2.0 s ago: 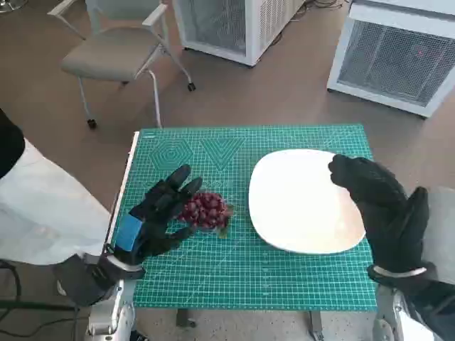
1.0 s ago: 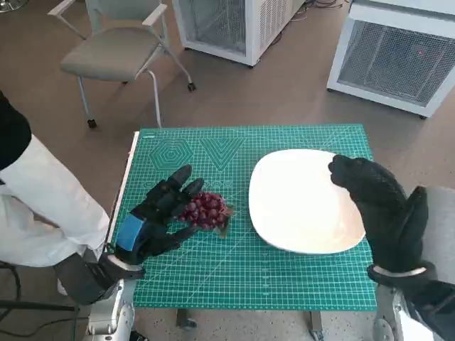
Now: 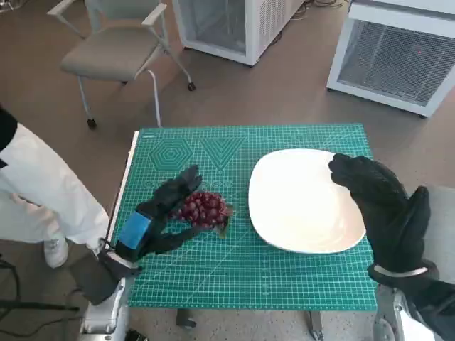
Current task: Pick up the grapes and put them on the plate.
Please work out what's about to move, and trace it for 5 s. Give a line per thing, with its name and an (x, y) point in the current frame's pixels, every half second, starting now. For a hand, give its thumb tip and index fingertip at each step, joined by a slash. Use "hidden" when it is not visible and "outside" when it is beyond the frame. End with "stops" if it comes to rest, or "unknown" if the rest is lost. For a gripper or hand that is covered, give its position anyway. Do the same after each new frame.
left black-gloved robot hand: (203, 228)/(200, 179) (190, 240)/(197, 172) (193, 247)/(205, 179) (198, 245)/(215, 179) (201, 236)/(225, 179) (203, 228)/(225, 183) (203, 226)/(222, 185) (203, 224)/(220, 186) (203, 222)/(219, 186) (203, 219)/(219, 185) (203, 217)/(218, 185)

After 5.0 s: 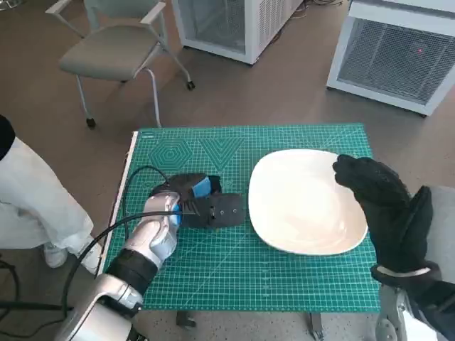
bunch of red grapes: hidden (198, 198) (202, 194) (207, 190) (212, 186) (265, 179) (318, 172) (318, 176) (316, 180) (313, 197) (313, 204)
left black-gloved robot hand: (203, 217)/(218, 185) (209, 198)/(222, 172) (216, 191)/(230, 164) (224, 187)/(239, 159) (231, 183)/(248, 153) (283, 176)/(302, 143) (336, 169)/(356, 134) (337, 173)/(358, 138) (334, 176)/(355, 141) (336, 185)/(358, 141) (339, 188)/(361, 133)
right black-gloved robot hand: (425, 188)/(340, 158) (426, 189)/(340, 158) (427, 189)/(340, 158) (428, 189)/(340, 158) (429, 188)/(341, 157) (440, 193)/(349, 158) (451, 197)/(358, 159) (454, 202)/(362, 162) stops

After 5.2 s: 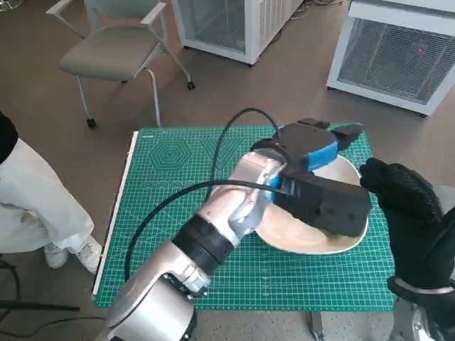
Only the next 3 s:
left black-gloved robot hand: (340, 188)/(362, 128) (296, 183)/(311, 116) (243, 191)/(248, 127) (209, 206)/(215, 156) (203, 213)/(214, 158) (200, 217)/(212, 160) (197, 221)/(210, 162)
right black-gloved robot hand: (454, 205)/(365, 163) (454, 203)/(364, 163) (454, 203)/(362, 163) (451, 201)/(358, 163) (448, 198)/(355, 162) (445, 195)/(352, 161) (443, 193)/(350, 160)

